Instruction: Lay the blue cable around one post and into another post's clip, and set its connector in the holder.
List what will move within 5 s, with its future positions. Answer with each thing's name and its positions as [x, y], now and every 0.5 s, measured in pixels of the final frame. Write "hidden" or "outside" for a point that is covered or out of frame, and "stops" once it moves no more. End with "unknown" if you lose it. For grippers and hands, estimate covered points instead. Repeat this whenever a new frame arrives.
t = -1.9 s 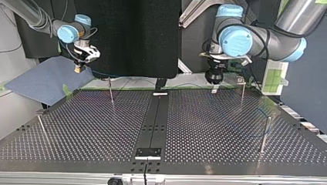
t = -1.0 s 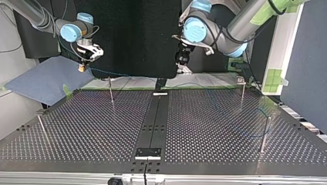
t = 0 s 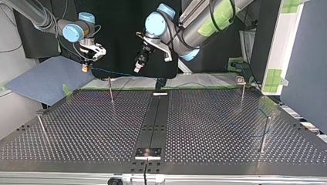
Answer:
robot's left gripper: [137, 68] [139, 67] [135, 75] [140, 77] [150, 69] [150, 68] [152, 66] [152, 69] [153, 73] [152, 74] [152, 78]

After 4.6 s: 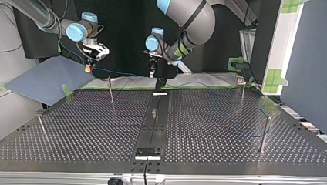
robot's left gripper: [151, 75] [152, 78] [152, 79] [150, 79] [151, 80] [151, 80] [146, 78] [137, 75] [135, 76] [138, 78] [137, 78]
robot's right gripper: [90, 68] [92, 68] [93, 67] [93, 67] [93, 67] [93, 67] [89, 67] [82, 67] [77, 69] [76, 70] [75, 71]

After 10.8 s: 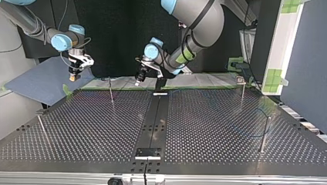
robot's left gripper: [136, 85] [135, 86] [136, 86] [136, 87] [137, 89] [134, 86] [133, 79] [137, 75] [140, 76] [132, 66] [128, 68]

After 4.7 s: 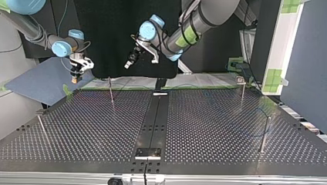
robot's left gripper: [128, 66] [129, 67] [129, 67] [129, 67] [127, 65] [127, 65] [134, 66] [140, 69] [140, 69] [140, 69] [141, 66]

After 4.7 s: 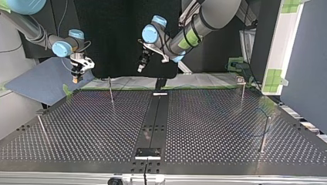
blue cable: [181, 85] [181, 85] [181, 85] [181, 85] [181, 85] [181, 85] [181, 85] [181, 85] [179, 85] [176, 87] [173, 88]
robot's left gripper: [141, 69] [138, 63] [141, 66] [146, 62] [151, 57] [159, 56] [170, 57] [177, 45] stops
robot's right gripper: [78, 79] [78, 79] [79, 79] [79, 80] [80, 80] [80, 80] [80, 80] [79, 81] [74, 86] [70, 89] [63, 94]

